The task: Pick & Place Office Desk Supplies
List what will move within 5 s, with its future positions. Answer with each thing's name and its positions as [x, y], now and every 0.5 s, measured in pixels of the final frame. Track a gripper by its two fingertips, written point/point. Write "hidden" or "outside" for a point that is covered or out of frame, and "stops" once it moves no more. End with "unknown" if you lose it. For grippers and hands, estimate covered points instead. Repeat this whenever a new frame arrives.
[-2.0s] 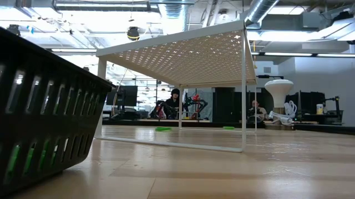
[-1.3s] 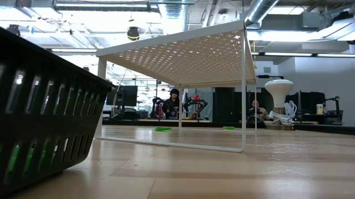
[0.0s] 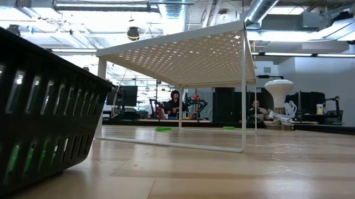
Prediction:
robot's left gripper: outside outside outside outside outside outside [137, 47]/[142, 36] [147, 81]/[151, 74] [154, 85]/[159, 76] [147, 99]/[156, 92] [156, 119]/[166, 114]
robot's right gripper: outside outside outside outside outside outside outside [256, 3]/[264, 14] [251, 9]/[259, 20] [244, 22]/[253, 31] [247, 21]/[256, 30]

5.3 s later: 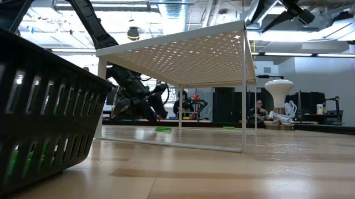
green plastic clip: [163, 129] [163, 129] [164, 129] [167, 128] [168, 128] [162, 117] [147, 76] [147, 34] hidden hidden hidden
robot's left gripper: [156, 122]/[164, 117] [152, 128]/[160, 123] [154, 129]/[162, 125] [159, 137]/[165, 133] [161, 136]/[161, 136] [157, 115]/[157, 115] [146, 83]/[146, 83] [142, 8]/[142, 8] outside outside outside
robot's right gripper: [251, 22]/[260, 31] [252, 22]/[262, 31] [252, 22]/[261, 31] [251, 19]/[261, 29] [251, 18]/[260, 28] [250, 20]/[260, 29] [246, 14]/[255, 24] outside/[263, 11] outside outside outside

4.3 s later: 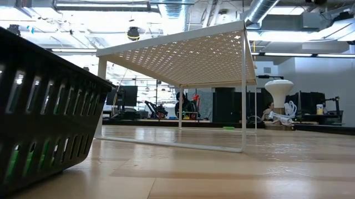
robot's left gripper: outside outside outside outside outside [131, 6]/outside [132, 26]/[139, 15] [151, 30]/[154, 21] [157, 25]/[159, 16] [157, 19]/[159, 10] [157, 18]/[159, 9]
robot's right gripper: outside outside outside outside outside/[266, 2] [236, 28]/[242, 38] [212, 70]/[219, 78] [213, 101]/[221, 107] [214, 108]/[222, 112] [223, 121]/[231, 124] [221, 123]/[229, 126]

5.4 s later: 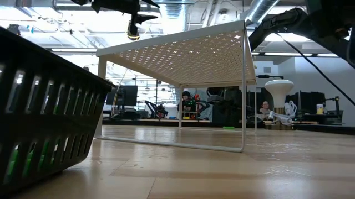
robot's left gripper: [157, 16]/[159, 8] [156, 12]/[157, 3] [156, 10]/[157, 1] [157, 22]/[160, 13] [161, 7]/outside outside outside outside outside outside outside
robot's right gripper: [224, 126]/[230, 127] [225, 127]/[225, 127] [218, 107]/[218, 107] [212, 64]/[212, 64] [204, 24]/[204, 24] outside outside outside outside outside outside

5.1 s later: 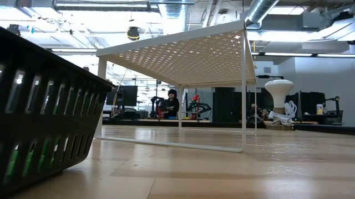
robot's left gripper: outside outside outside outside outside outside outside outside outside [12, 75]/outside outside

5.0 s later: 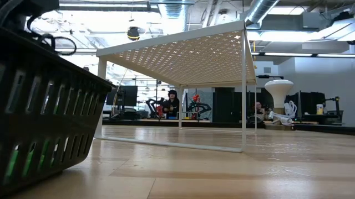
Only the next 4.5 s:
black slotted basket: [42, 112] [42, 112] [83, 105] [99, 102] stops
blue cloth: hidden hidden hidden hidden hidden hidden hidden [191, 8] [215, 18] [222, 25]
robot's left gripper: outside outside outside outside outside outside [47, 20]/[47, 20] [129, 33]/[129, 33] [162, 49]/[163, 49] [170, 62]/[170, 62]

